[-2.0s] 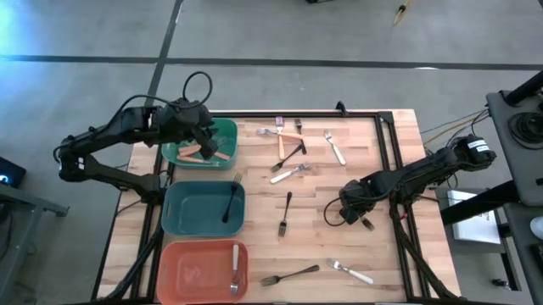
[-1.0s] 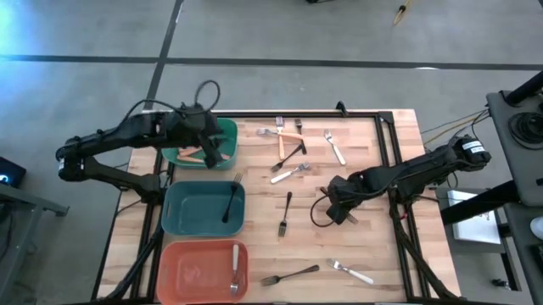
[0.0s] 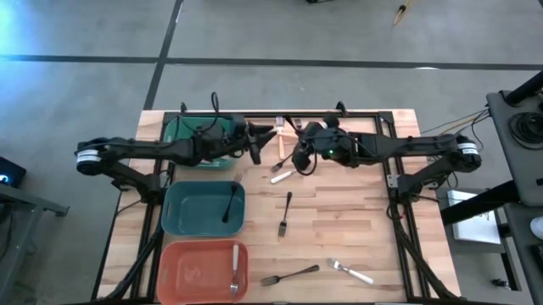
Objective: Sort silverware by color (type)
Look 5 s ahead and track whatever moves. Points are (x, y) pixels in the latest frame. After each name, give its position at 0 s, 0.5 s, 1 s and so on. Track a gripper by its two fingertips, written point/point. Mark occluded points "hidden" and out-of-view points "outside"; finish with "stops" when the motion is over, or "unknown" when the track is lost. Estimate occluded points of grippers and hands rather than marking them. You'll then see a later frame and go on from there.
small black fork: (300, 136) (294, 134) (293, 132) (291, 131) (258, 148) (192, 186) (195, 210) (207, 217) (211, 219) stops
robot's left gripper: (274, 128)/(277, 132) (283, 122)/(286, 125) (283, 115)/(286, 119) (284, 116)/(284, 116) (262, 119)/(262, 119) (207, 175)/(207, 175) (200, 189)/(200, 189) (206, 202)/(206, 203) (206, 198)/(207, 203) (179, 169)/(178, 175) (161, 156)/(160, 161)
robot's right gripper: (296, 132)/(296, 132) (289, 129)/(289, 128) (288, 128)/(289, 127) (288, 126)/(289, 125) (303, 136)/(308, 129) (318, 169)/(321, 164) (318, 192)/(320, 186) (315, 202)/(317, 197) (289, 214)/(293, 210) (281, 223)/(286, 222) (279, 226)/(285, 225)

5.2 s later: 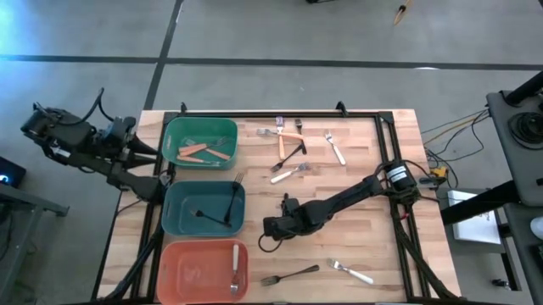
small black fork: (283, 214) (285, 214) (285, 214) (285, 214) (284, 214) (282, 214) (273, 185) (265, 174) (262, 171) (260, 174) (251, 177)
robot's left gripper: (161, 156)/(160, 162) (163, 157)/(162, 163) (163, 158)/(162, 164) (163, 158)/(162, 164) (162, 158)/(162, 164) (163, 157)/(163, 163) (197, 164)/(197, 170) (225, 157)/(226, 163) (247, 163)/(249, 173) (249, 158)/(252, 169) (252, 167)/(253, 173)
robot's right gripper: (279, 225)/(285, 225) (282, 226)/(288, 225) (285, 225)/(291, 224) (283, 225)/(290, 225) (277, 228)/(283, 228) (282, 228)/(282, 228) (275, 205)/(275, 205) (268, 184)/(268, 184) (266, 180)/(266, 180) (266, 180)/(266, 180) (265, 185)/(265, 184)

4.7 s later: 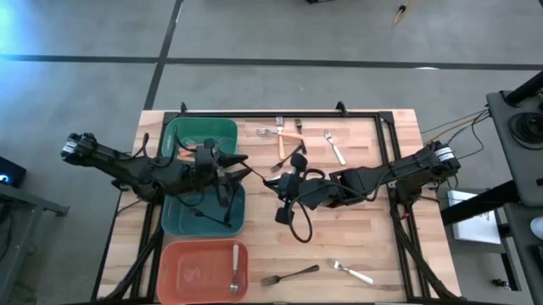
small black fork: (260, 176) (245, 177) (231, 178) (215, 184) (198, 206) (205, 209) (204, 211) (204, 211) hidden hidden hidden
robot's left gripper: (249, 158)/(252, 169) (253, 174)/(253, 175) (249, 174)/(249, 175) (217, 179)/(217, 179) (199, 199)/(199, 199) (198, 204)/(200, 210) (235, 201)/(235, 209) (252, 203)/(252, 213) (259, 210)/(259, 221) (258, 205)/(258, 216) (257, 204)/(257, 215)
robot's right gripper: (265, 183)/(265, 183) (264, 186)/(265, 186) (264, 189)/(265, 184) (283, 191)/(287, 183) (304, 212)/(308, 206) (315, 232)/(319, 226) (347, 270)/(349, 263) (355, 269)/(356, 263) (355, 276)/(356, 270) (354, 273)/(355, 268) (354, 268)/(354, 267)

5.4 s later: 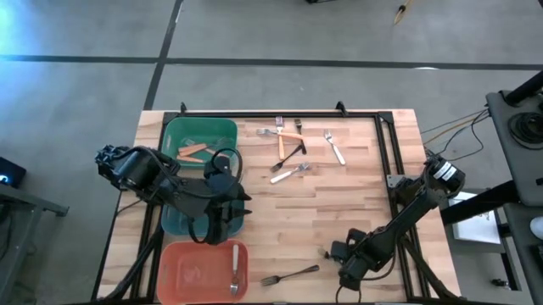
white-handled fork: (342, 263) (341, 265) (341, 268) (342, 271) (342, 273) (342, 273) (342, 273) hidden hidden hidden (321, 236)
robot's right gripper: (345, 263)/(345, 263) (345, 267)/(345, 266) (345, 268)/(345, 265) (347, 273)/(347, 271) (345, 277)/(345, 274) (343, 277)/(343, 276) (342, 280)/(343, 273) (342, 269)/(343, 263) (342, 260)/(342, 258) (337, 258)/(338, 257) (323, 234)/(323, 233)

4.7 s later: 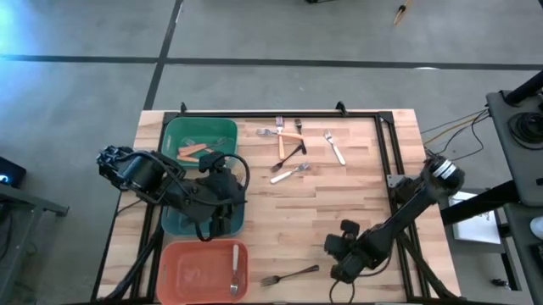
white-handled fork: hidden (321, 236) (317, 235) (317, 232) (317, 229) (314, 230) (309, 238) (305, 241) stops
robot's left gripper: (244, 190)/(246, 200) (254, 200)/(255, 210) (246, 199)/(248, 208) (244, 197)/(245, 206) (243, 197)/(245, 206) (243, 196)/(244, 205) (242, 194)/(244, 203) (241, 194)/(243, 203) stops
robot's right gripper: (333, 250)/(333, 249) (322, 231)/(322, 231) (333, 248)/(334, 244) (333, 248)/(334, 244) (334, 236)/(336, 232) (332, 237)/(332, 235) (326, 241)/(326, 241) (324, 244)/(324, 244) (321, 247)/(321, 246) stops

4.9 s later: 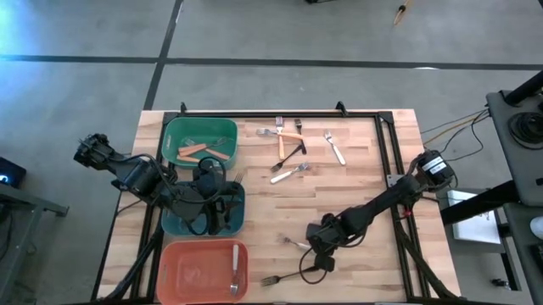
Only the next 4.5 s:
white-handled fork: (304, 246) (305, 236) (305, 227) (306, 218) (306, 218) (306, 218) (302, 220) (296, 224) (293, 227) (292, 230)
robot's right gripper: (318, 249)/(318, 249) (326, 231)/(326, 231) (325, 234)/(326, 231) (321, 229)/(324, 222) (321, 226)/(324, 219) (324, 223)/(325, 221) (316, 225)/(316, 225) (313, 228)/(313, 228) (309, 235)/(310, 230) (306, 235)/(308, 230)

